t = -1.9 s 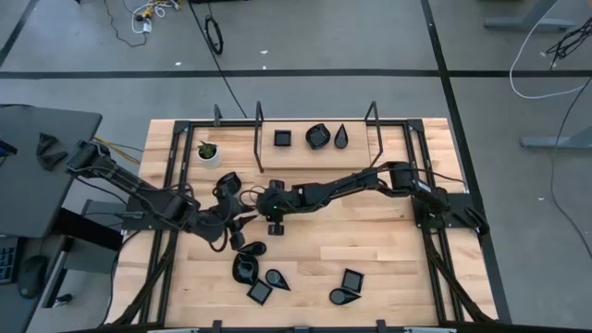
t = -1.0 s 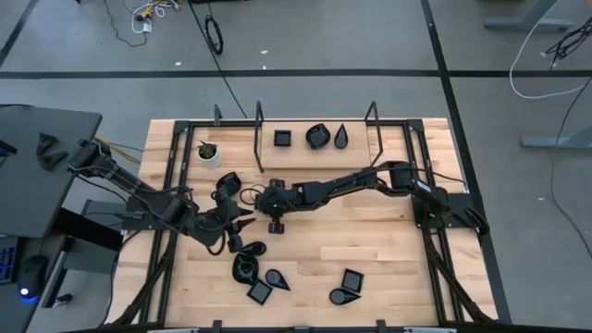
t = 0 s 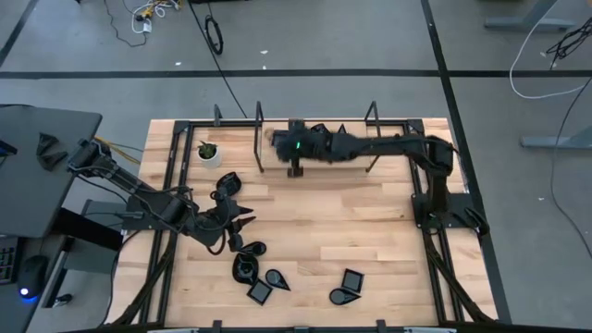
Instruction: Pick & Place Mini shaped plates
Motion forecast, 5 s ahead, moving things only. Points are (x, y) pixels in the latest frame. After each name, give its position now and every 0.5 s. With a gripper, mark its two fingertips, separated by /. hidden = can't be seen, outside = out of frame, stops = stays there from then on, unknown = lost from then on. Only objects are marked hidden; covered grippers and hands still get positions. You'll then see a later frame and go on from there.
robot's right gripper: (280, 148)/(280, 148) (278, 141)/(278, 141) (284, 141)/(284, 140) (285, 145)/(286, 139) (287, 163)/(288, 157) (298, 246)/(298, 245) (320, 262)/(320, 257) (341, 280)/(341, 271) (362, 317)/(365, 312) (348, 309)/(353, 306) (349, 303)/(355, 300)

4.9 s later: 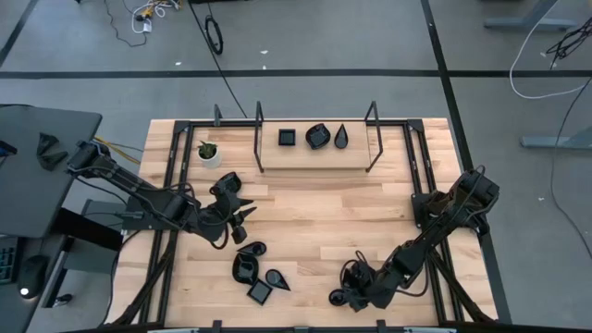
black teardrop mini plate: (342, 296) (338, 296) (336, 296) (336, 296) (336, 296) (334, 296) (325, 276) (310, 199) (322, 174) (334, 150) (341, 135)
black square mini plate: (352, 280) (348, 274) (346, 271) (346, 270) (346, 270) (346, 270) hidden (346, 270) stops
robot's right gripper: (349, 307)/(355, 304) (335, 289)/(340, 285) (339, 294)/(342, 290) (340, 294)/(343, 290) (337, 296)/(340, 290) (333, 286)/(333, 285) (320, 279)/(320, 279) (312, 173)/(312, 173) (339, 126)/(340, 126) stops

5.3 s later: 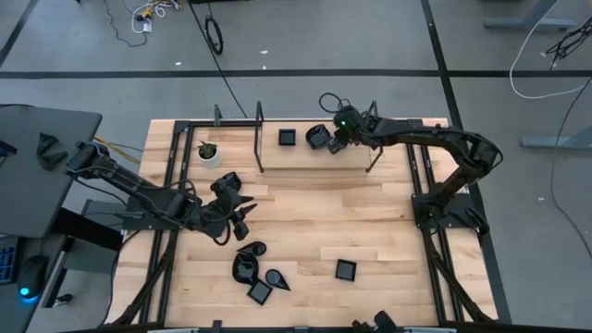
robot's right gripper: (336, 132)/(340, 129) (331, 146)/(331, 146) (334, 143)/(334, 143) (335, 144)/(335, 143) (335, 140)/(335, 140) (338, 141)/(338, 141) (340, 136)/(340, 136) (340, 141)/(340, 141) (337, 145)/(337, 145) (337, 140)/(337, 140) (318, 197)/(318, 197)

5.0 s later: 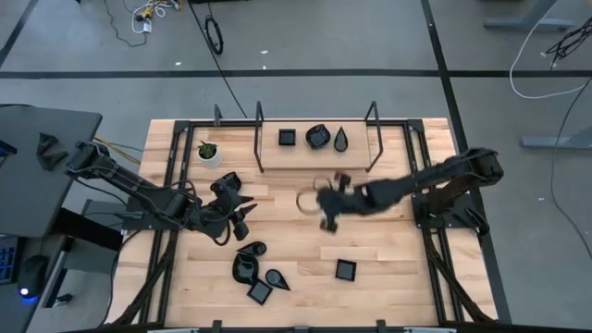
black leaf-shaped mini bowl: (245, 268) (245, 268) (245, 268) (245, 268) (243, 271) (249, 267) (271, 240) (289, 216) (297, 213) stops
robot's left gripper: (254, 199)/(257, 205) (255, 221)/(257, 228) (226, 264)/(228, 269) (232, 260)/(239, 265) (235, 260)/(237, 262) (238, 262)/(238, 262) (270, 221)/(270, 221) (288, 203)/(288, 203) (294, 198)/(295, 200) (283, 206)/(286, 213) (271, 234)/(272, 240)
robot's right gripper: (318, 197)/(318, 197) (313, 249)/(313, 248) (316, 241)/(316, 239) (316, 231)/(317, 230) (316, 231)/(316, 230) (316, 230)/(316, 229) (315, 228)/(315, 226) (315, 228)/(315, 226) (315, 228)/(315, 226) (310, 231)/(311, 226) (300, 239)/(298, 228)

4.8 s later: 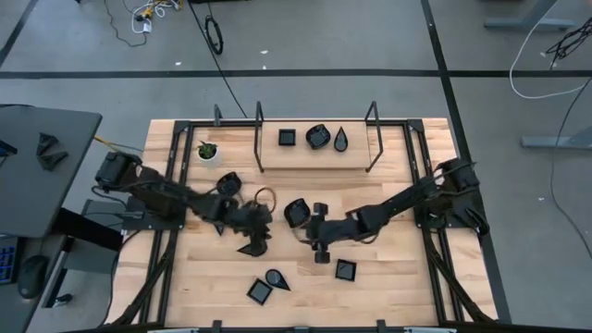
black leaf-shaped mini bowl: (297, 213) (297, 213) (297, 213) (296, 211) (301, 167) (315, 142) (318, 137) stops
robot's left gripper: (268, 231)/(270, 238) (270, 226)/(272, 231) (270, 223)/(272, 229) (270, 223)/(272, 229) (270, 221)/(272, 227) (270, 220)/(273, 226) (270, 220)/(273, 225) (271, 219)/(273, 224) (271, 220)/(273, 225) (254, 243)/(255, 249) (217, 217)/(221, 222)
robot's right gripper: (300, 241)/(300, 229) (298, 231)/(296, 222) (299, 226)/(298, 223) (298, 222)/(297, 222) (299, 188)/(299, 188) (314, 147)/(314, 147) (317, 146)/(317, 146) (315, 149)/(317, 141) (298, 206)/(298, 201) (300, 234)/(300, 231) (300, 222)/(301, 220)

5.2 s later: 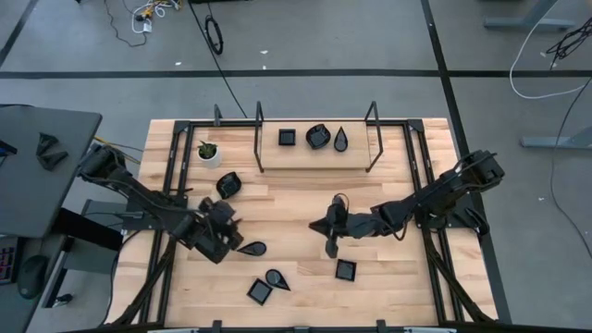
black square mini plate: (346, 270) (346, 270) (346, 270) (334, 265) (319, 259) (299, 169) (289, 133) (288, 136) stops
robot's left gripper: (234, 213)/(240, 220) (254, 209)/(259, 217) (254, 206)/(260, 215) stops
robot's right gripper: (308, 226)/(308, 224) (337, 264)/(339, 256) (345, 264)/(346, 256) (347, 264)/(347, 261) (324, 253)/(324, 253) (295, 157)/(295, 157) (290, 127)/(290, 127) (290, 129)/(290, 129) (289, 130)/(289, 127) (289, 130)/(290, 125) (298, 138)/(298, 138)

